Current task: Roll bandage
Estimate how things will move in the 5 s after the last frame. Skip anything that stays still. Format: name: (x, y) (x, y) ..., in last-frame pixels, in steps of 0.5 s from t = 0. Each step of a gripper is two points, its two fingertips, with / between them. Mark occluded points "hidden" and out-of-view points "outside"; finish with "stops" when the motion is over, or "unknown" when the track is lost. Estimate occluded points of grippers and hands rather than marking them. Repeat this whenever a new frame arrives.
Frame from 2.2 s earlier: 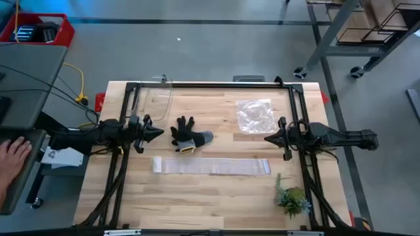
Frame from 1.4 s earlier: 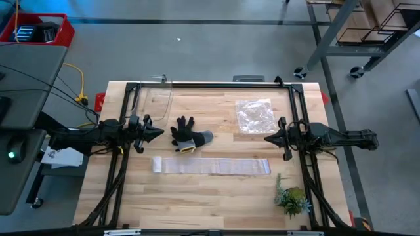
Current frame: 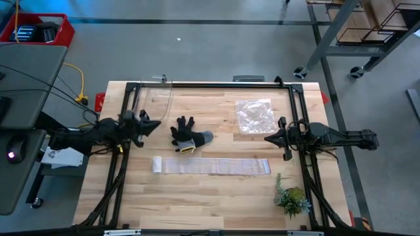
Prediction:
white bandage: (211, 166) (211, 166) (211, 166) (211, 166) (211, 166) (212, 166) (213, 166) (213, 166) (214, 166) (215, 166) (220, 165)
robot's left gripper: (161, 121)/(161, 121) (153, 103)/(153, 103) (177, 98)/(177, 98) (165, 124)/(165, 124) (152, 153)/(152, 153) (150, 163)/(150, 163) (156, 164)/(156, 164) (154, 161)/(154, 161) (153, 163)/(153, 163) (154, 165)/(154, 165) (164, 163)/(164, 163)
robot's right gripper: (264, 139)/(264, 139) (264, 139)/(264, 139) (294, 111)/(294, 111) (260, 107)/(260, 107) (230, 117)/(230, 117) (241, 128)/(241, 128) (240, 130)/(240, 130) (213, 150)/(213, 150) (206, 169)/(206, 169) (208, 167)/(208, 167) (223, 165)/(223, 165)

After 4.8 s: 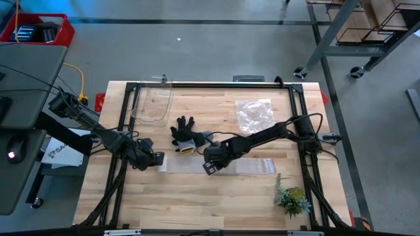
white bandage: (217, 165) (223, 165) (228, 164) (228, 164) (228, 164) (229, 164) (231, 164) stops
robot's left gripper: (159, 163)/(159, 163) (169, 163)/(169, 163) (163, 161)/(164, 161) (163, 164)/(166, 163) (166, 165)/(168, 164) (172, 163)/(172, 163) (176, 163)/(176, 163) stops
robot's right gripper: (218, 166)/(218, 166) (226, 165)/(226, 165) (229, 165)/(229, 165) (228, 165)/(228, 165) (228, 165)/(228, 165) (228, 165)/(228, 165) (227, 163)/(227, 163) (205, 163)/(205, 163) (209, 165)/(209, 165) (214, 165)/(214, 165) (215, 165)/(215, 165)

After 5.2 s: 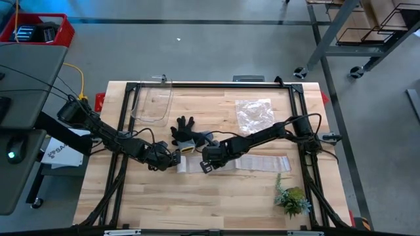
white bandage: (234, 163) (235, 163) (237, 163) (240, 163) (237, 163) (238, 163) (239, 163) (240, 163) stops
robot's left gripper: (176, 164)/(176, 164) (179, 164)/(179, 164) (184, 161)/(184, 161) (190, 163)/(190, 163) (184, 160)/(184, 160) (192, 165)/(192, 165) (196, 165)/(196, 165) (197, 169)/(197, 169) (195, 170)/(195, 170) (189, 171)/(189, 171) (187, 168)/(187, 168)
robot's right gripper: (215, 165)/(215, 165) (215, 164)/(215, 164) (215, 164)/(215, 164) (215, 164)/(215, 164) (208, 164)/(208, 164) (211, 163)/(211, 163) (211, 163)/(211, 163) (213, 162)/(213, 162) (225, 166)/(225, 166) (231, 169)/(231, 169) (221, 171)/(221, 171)

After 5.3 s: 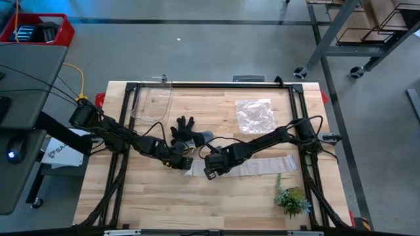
robot's left gripper: (187, 168)/(187, 168) (186, 168)/(186, 168) (187, 168)/(187, 168) (186, 169)/(186, 169) (186, 169)/(186, 169) (187, 169)/(187, 169) (188, 169)/(188, 169) (188, 169)/(188, 169) (189, 169)/(189, 169) (185, 168)/(185, 168) (170, 168)/(170, 168)
robot's right gripper: (220, 170)/(220, 170) (224, 170)/(224, 170) (217, 167)/(217, 167) (200, 167)/(200, 167) (198, 166)/(198, 166) (197, 170)/(197, 170) (195, 170)/(195, 170) (200, 170)/(200, 170) stops

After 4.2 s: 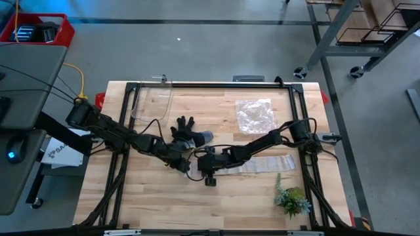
robot's left gripper: (189, 169)/(189, 169) (178, 169)/(178, 169) (172, 169)/(172, 169) (181, 171)/(181, 171) (184, 169)/(184, 169) (189, 171)/(189, 171) (192, 171)/(192, 171) (184, 176)/(184, 176) (188, 175)/(188, 175) (194, 166)/(194, 166) (188, 164)/(188, 164)

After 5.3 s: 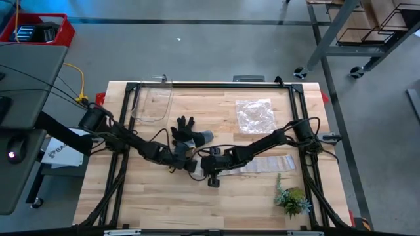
robot's left gripper: (195, 165)/(195, 165) (199, 167)/(199, 167) (199, 167)/(199, 167) (201, 162)/(201, 162) (203, 161)/(203, 161) (206, 157)/(206, 157) (209, 162)/(209, 162) (214, 167)/(214, 167) (207, 166)/(207, 166) (204, 173)/(204, 173) (209, 173)/(209, 173)
robot's right gripper: (204, 170)/(204, 170) (203, 169)/(203, 169) (202, 169)/(202, 169) (207, 167)/(207, 167) (210, 166)/(210, 166) (222, 165)/(222, 165) (240, 166)/(240, 166) (236, 168)/(236, 168) (241, 167)/(241, 167) (247, 169)/(247, 169) (248, 171)/(248, 171)

